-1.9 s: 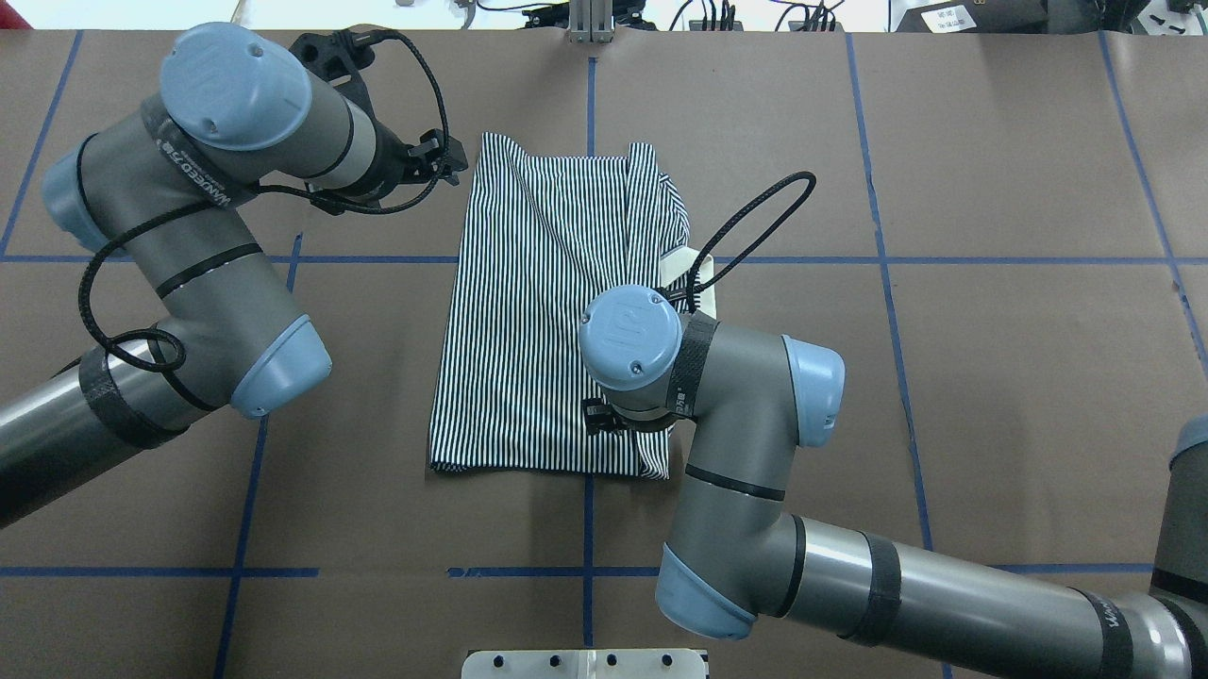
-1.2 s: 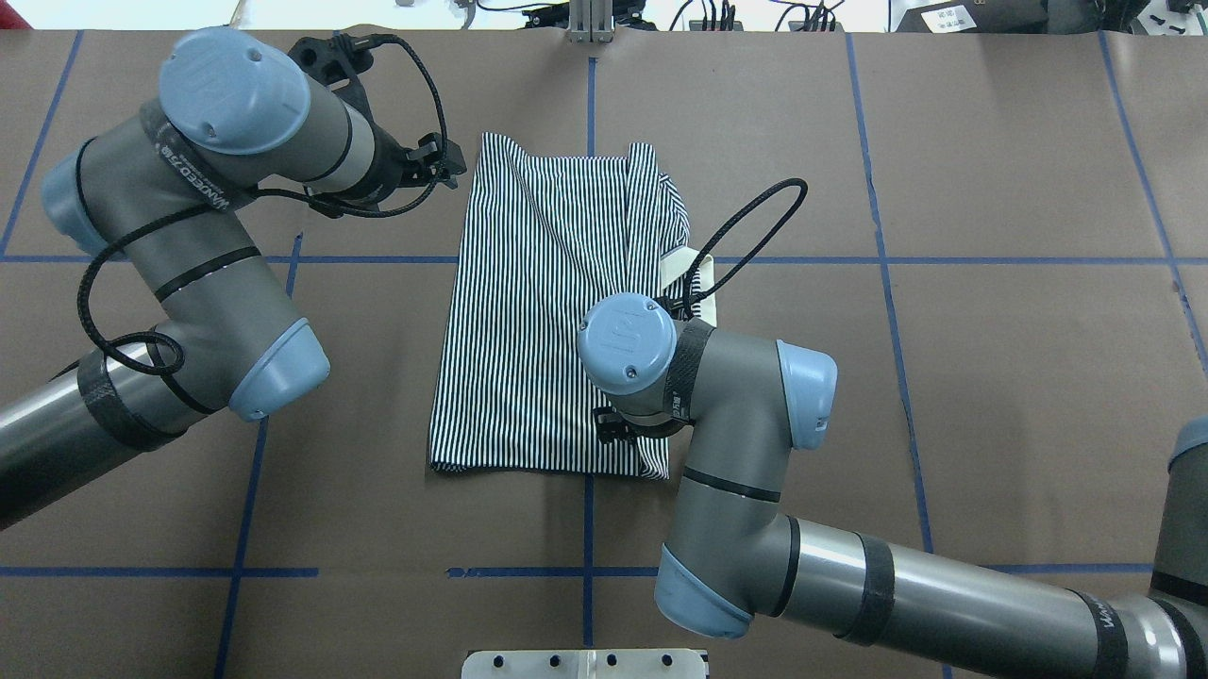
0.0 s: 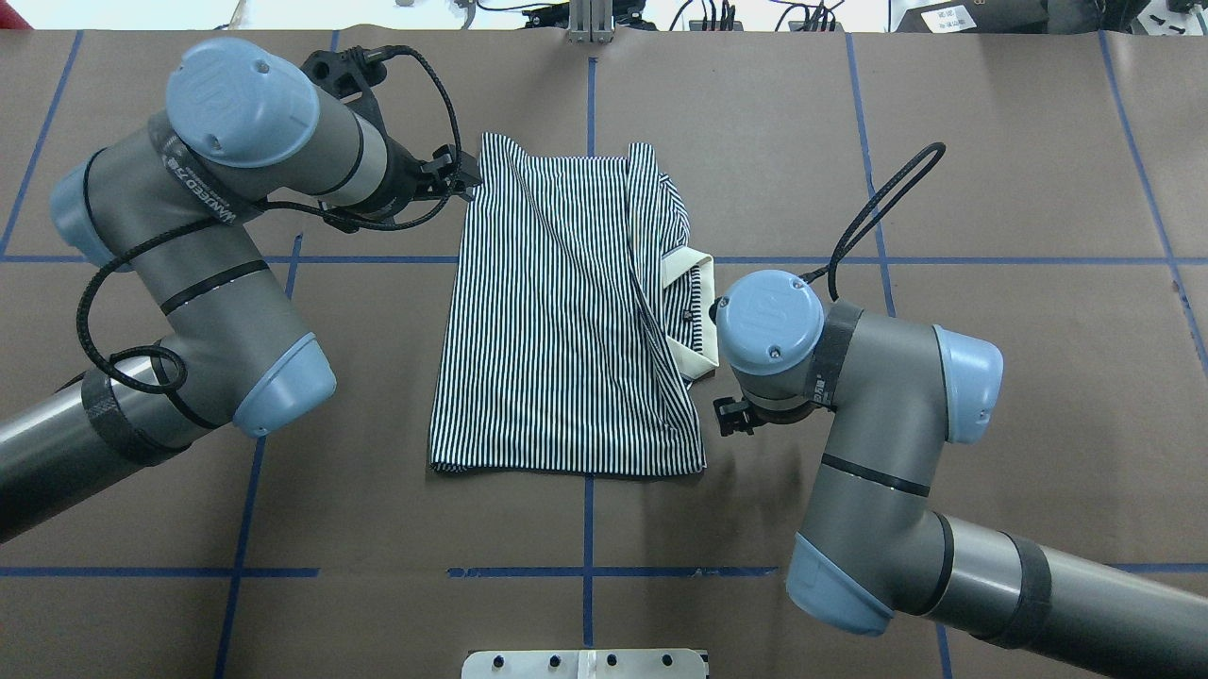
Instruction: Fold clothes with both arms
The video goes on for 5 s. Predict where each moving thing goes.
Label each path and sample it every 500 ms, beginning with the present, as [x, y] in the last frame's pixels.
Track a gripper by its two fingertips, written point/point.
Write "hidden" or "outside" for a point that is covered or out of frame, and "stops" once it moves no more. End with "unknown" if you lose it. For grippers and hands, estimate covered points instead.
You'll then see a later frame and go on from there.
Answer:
robot's left gripper: [397, 220]/[468, 195] [398, 220]/[469, 194] [396, 221]/[468, 196] [387, 224]/[459, 201] [381, 222]/[453, 201] [381, 221]/[453, 201] [373, 225]/[446, 204] [334, 251]/[408, 234] [392, 381]/[459, 347] [419, 449]/[482, 409] [415, 454]/[475, 414]
robot's right gripper: [749, 431]/[820, 409] [667, 364]/[735, 340] [632, 325]/[695, 301] [633, 313]/[695, 289] [652, 310]/[713, 286] [716, 300]/[778, 274] [717, 271]/[779, 244] [668, 255]/[733, 231] [673, 285]/[745, 274] [671, 294]/[746, 291] [668, 295]/[744, 293]

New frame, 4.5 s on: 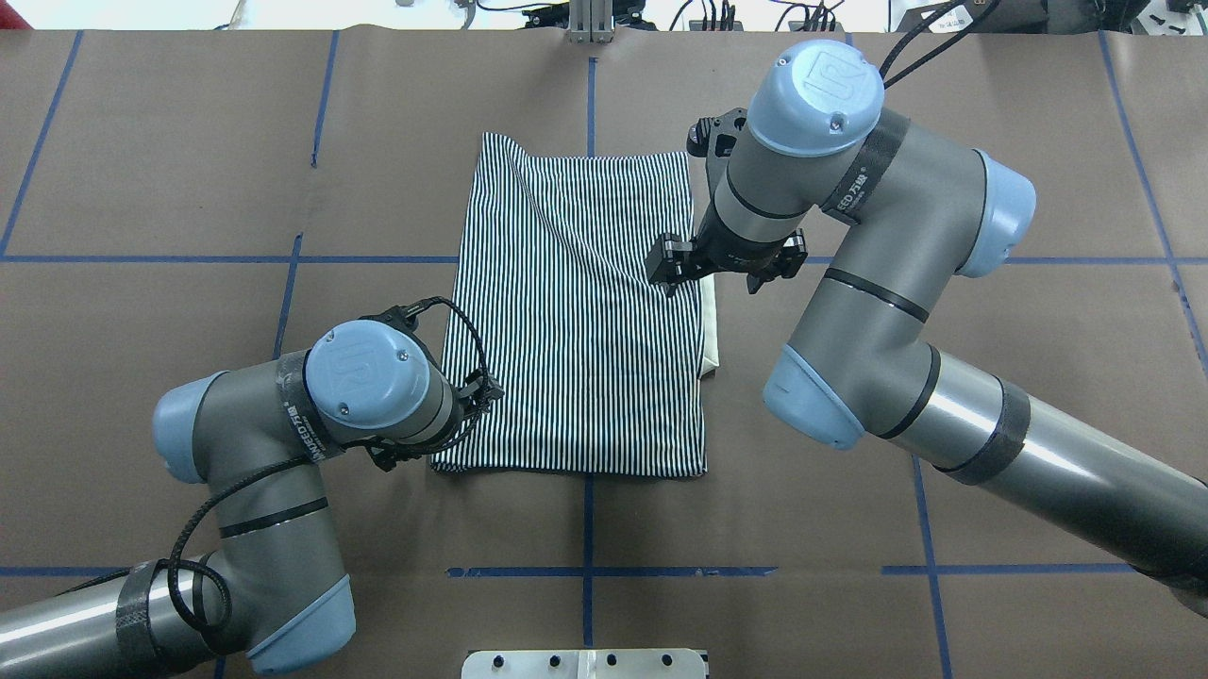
robot's left gripper: [419, 449]/[482, 409] [415, 454]/[476, 414] [422, 460]/[477, 425] [428, 464]/[477, 431] [455, 447]/[457, 446] stops
robot's right gripper: [671, 294]/[746, 291] [668, 295]/[744, 293] [671, 296]/[747, 294] [672, 296]/[747, 295] [672, 297]/[748, 295] [668, 306]/[744, 307] [630, 354]/[702, 383] [627, 394]/[680, 444] [637, 406]/[686, 458] [630, 412]/[678, 465] [633, 424]/[681, 476]

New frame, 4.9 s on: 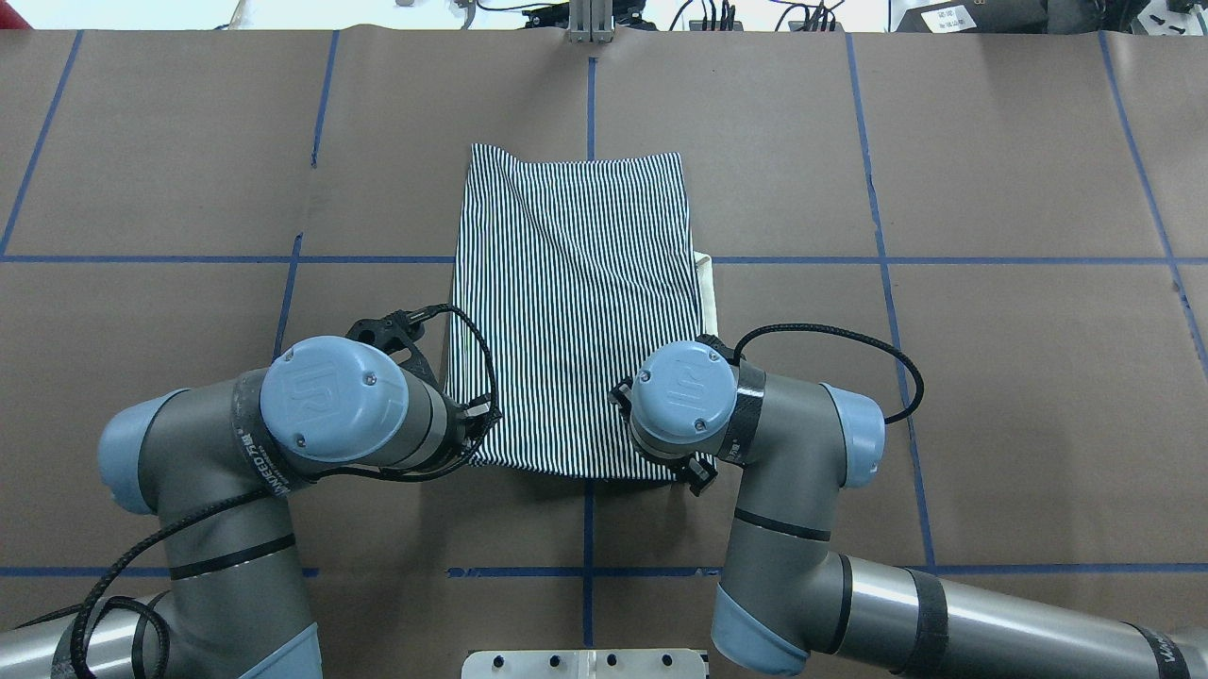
black-and-white striped shirt: [579, 319] [579, 319] [578, 320] [578, 321] [577, 324] [576, 356] [574, 401] [571, 382] [574, 350] [575, 337] [576, 326]
robot's left gripper: [462, 445]/[464, 444] [462, 445]/[464, 444] [463, 446]/[465, 445] [464, 446]/[466, 445] [466, 447]/[468, 446] [476, 489]/[478, 488] [475, 552]/[478, 551] [472, 462]/[474, 460] [480, 395]/[482, 393] [476, 330]/[479, 328] [422, 199]/[451, 168]
robot's right gripper: [632, 423]/[680, 475] [634, 428]/[681, 478] [630, 432]/[669, 476] [634, 449]/[637, 453] [633, 447]/[636, 450] [646, 484]/[650, 488] [643, 520]/[647, 524] [638, 445]/[642, 448] [631, 389]/[635, 392] [623, 313]/[627, 317] [635, 195]/[663, 224]

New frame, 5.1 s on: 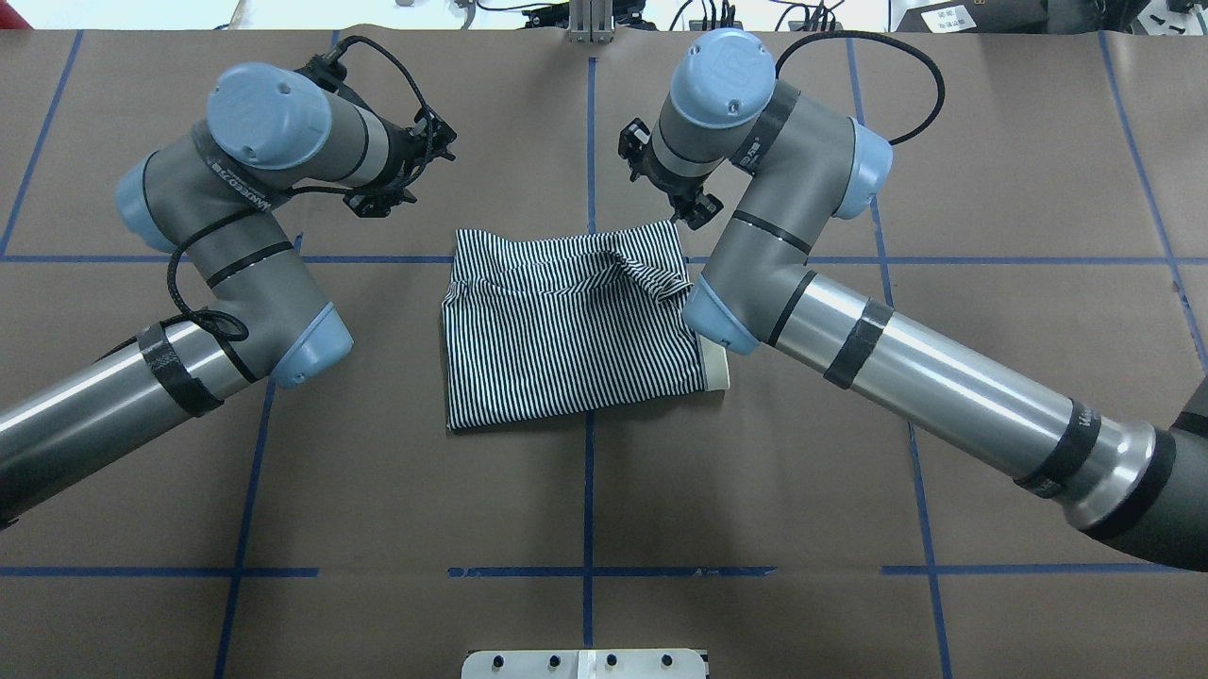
robot's left gripper: [415, 194]/[448, 159] [390, 193]/[438, 142] [359, 183]/[412, 134] [355, 180]/[408, 131] [351, 182]/[404, 132] [347, 182]/[401, 132] [347, 181]/[400, 131] [348, 181]/[401, 131] [349, 178]/[403, 126] [325, 165]/[384, 117] [182, 128]/[253, 106]
robot's right gripper: [638, 184]/[673, 219] [635, 173]/[692, 211] [619, 244]/[687, 244] [635, 272]/[698, 251] [650, 266]/[710, 240] [628, 271]/[689, 244] [619, 287]/[680, 261] [634, 288]/[693, 260] [690, 241]/[749, 210] [742, 176]/[804, 148] [876, 113]/[943, 95]

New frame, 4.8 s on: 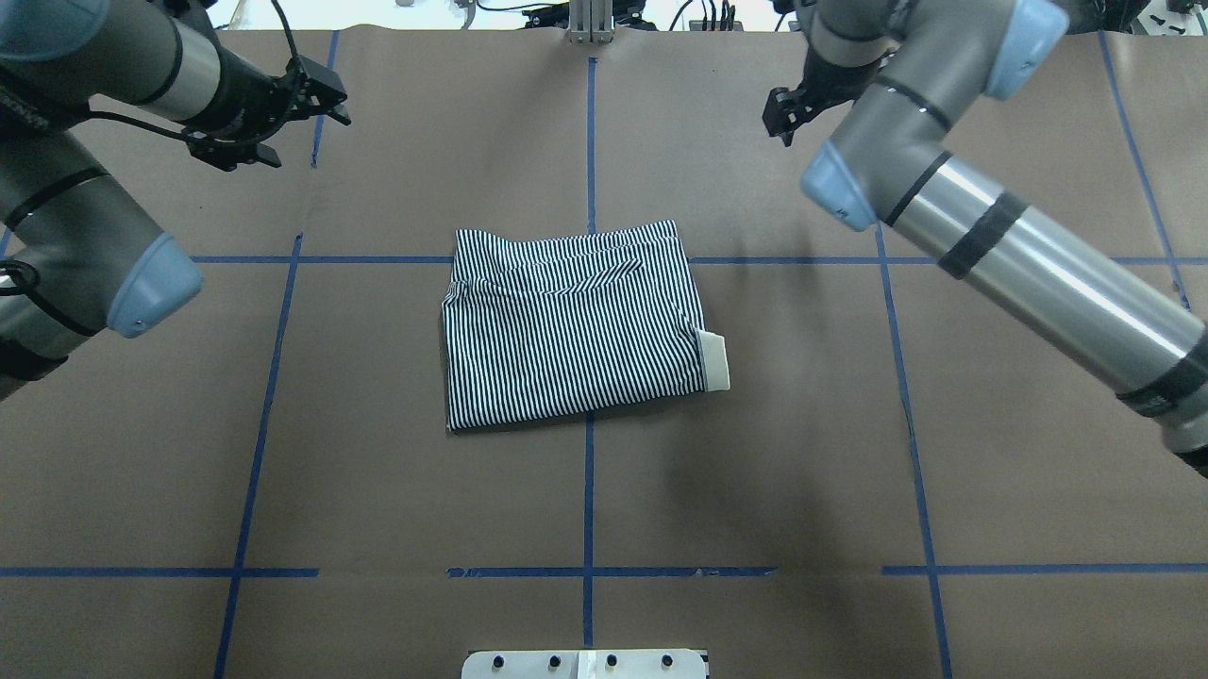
robot's left gripper: [266, 153]/[331, 118] [35, 93]/[115, 94] outside outside outside outside outside outside stops
robot's right gripper: [800, 140]/[866, 118] [1018, 105]/[1085, 87] outside outside outside outside outside outside outside outside outside

